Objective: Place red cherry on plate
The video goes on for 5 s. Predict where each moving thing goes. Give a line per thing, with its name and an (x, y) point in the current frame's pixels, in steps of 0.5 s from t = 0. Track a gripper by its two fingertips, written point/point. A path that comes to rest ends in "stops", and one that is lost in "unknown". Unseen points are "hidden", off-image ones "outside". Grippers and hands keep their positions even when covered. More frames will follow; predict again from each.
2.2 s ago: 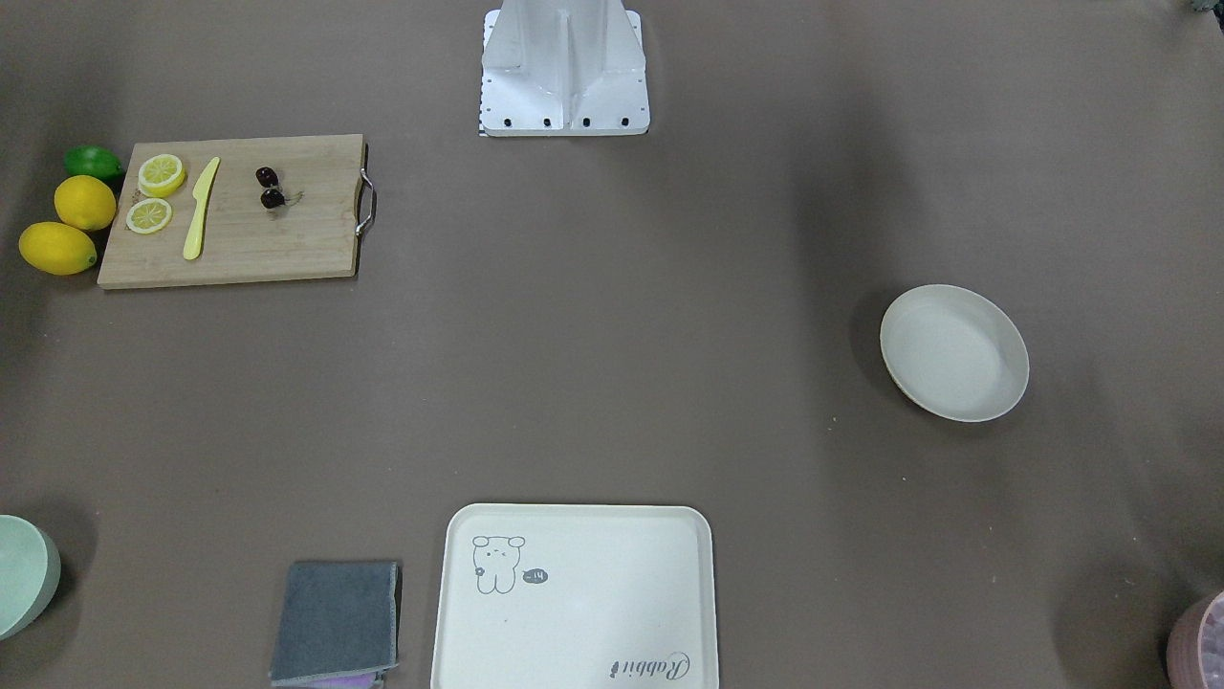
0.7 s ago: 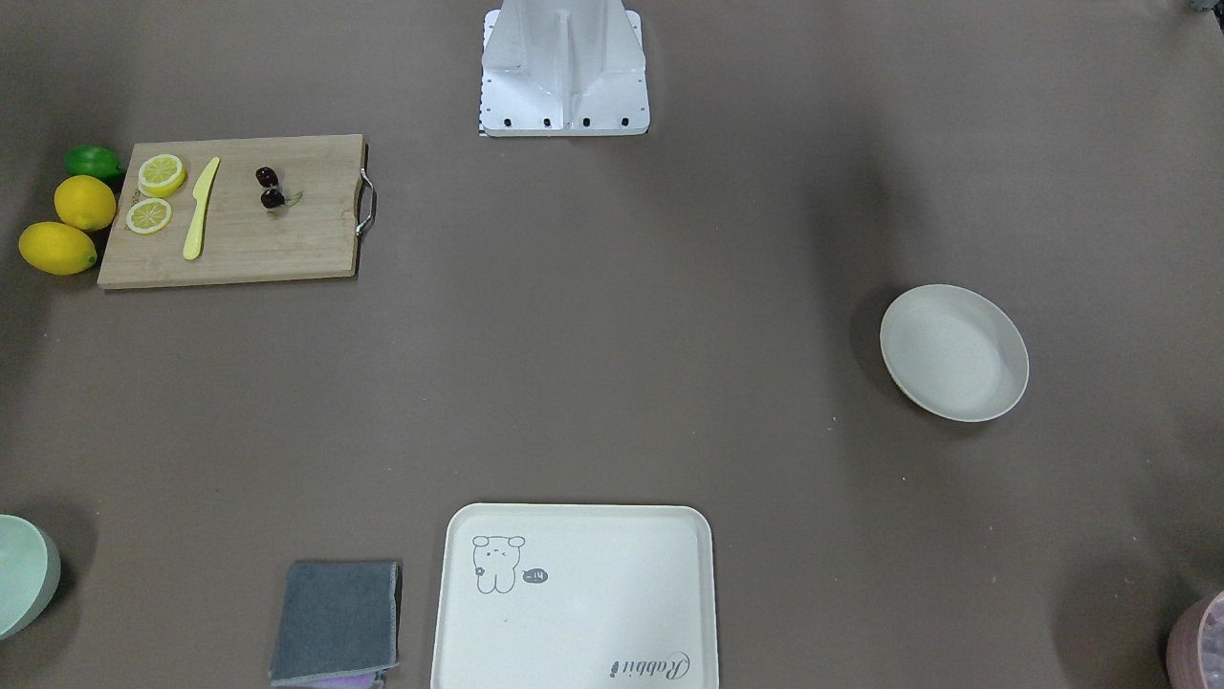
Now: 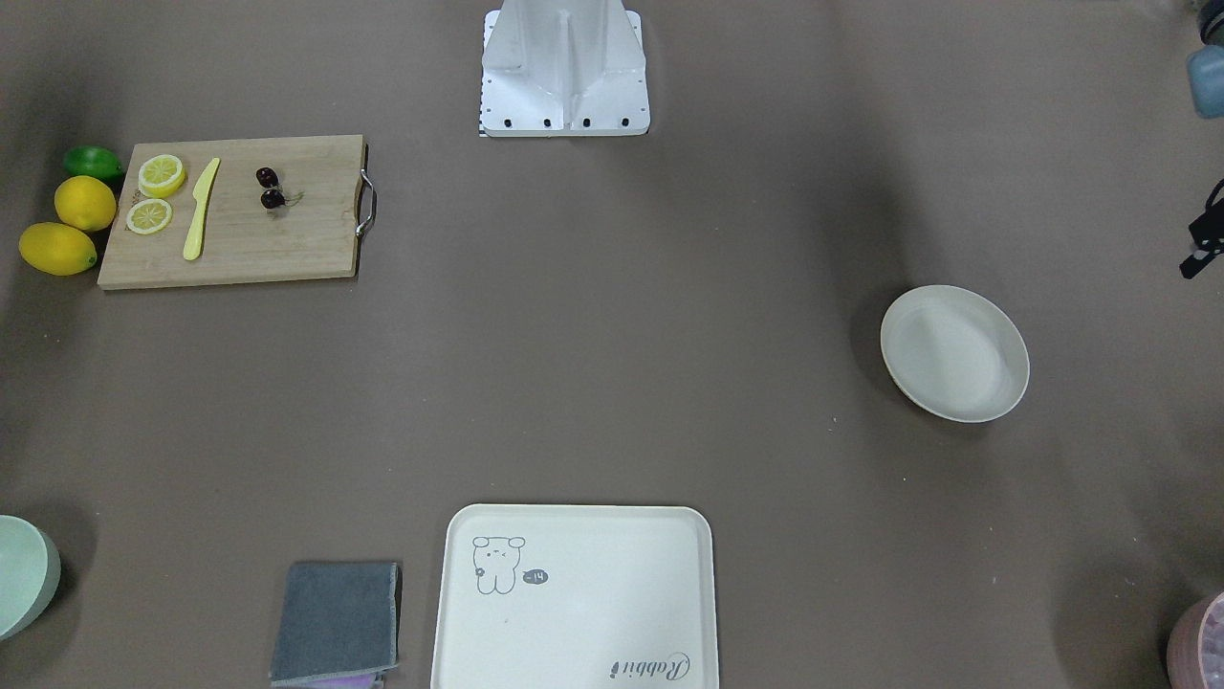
round cream plate: (954, 352) (954, 352) (954, 352) (911, 346) (818, 333) (726, 320) (642, 309) (572, 303) (551, 300) stops
robot's left gripper: outside/(1186, 277) (1121, 343)/(1061, 324) (1045, 356)/(1000, 341) (999, 350)/(990, 347) (941, 340)/(937, 339) (748, 322)/(745, 321) (628, 296)/(624, 295) (669, 303)/(626, 294) (836, 298)/(771, 281) (1170, 299)/(1080, 275) outside/(1197, 252)
robot's right gripper: outside outside outside outside outside outside outside (25, 256)/outside (168, 235)/(108, 236) (264, 209)/(204, 209) (297, 186)/(239, 191)

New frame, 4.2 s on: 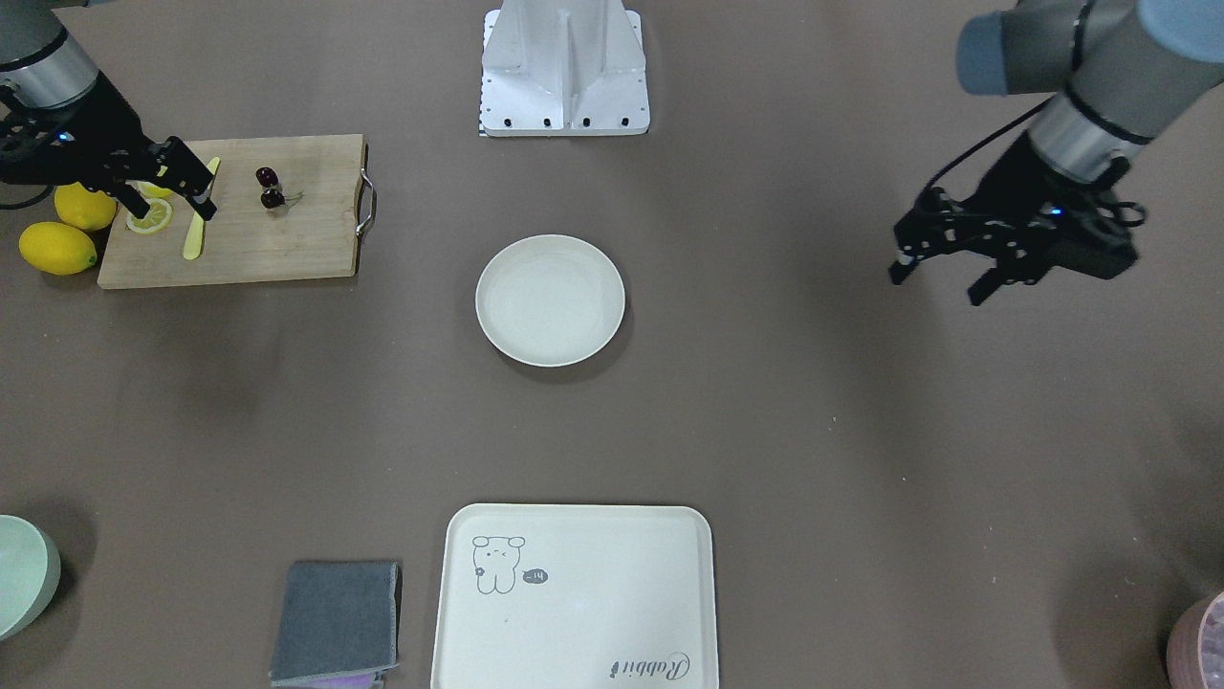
pair of dark red cherries: (272, 188) (272, 188) (272, 188) (272, 188) (310, 196) (352, 205) (394, 215) (507, 266) (581, 300) stops
robot's left gripper: (970, 301)/(896, 281) outside/(1166, 261) outside/(1200, 251) outside/(1200, 248) outside/(1201, 248) outside/(1201, 249) outside/(1199, 250) outside/(1201, 255) outside/(1206, 261) outside outside
robot's right gripper: (221, 226)/(162, 225) (284, 196)/(224, 199) (298, 186)/(245, 191) (294, 189)/(250, 194) (288, 194)/(271, 197) (322, 210)/(304, 212) (430, 219)/(412, 219) (542, 266)/(522, 262) (550, 274)/(488, 258) (398, 254)/(321, 248) (112, 262)/(17, 270)

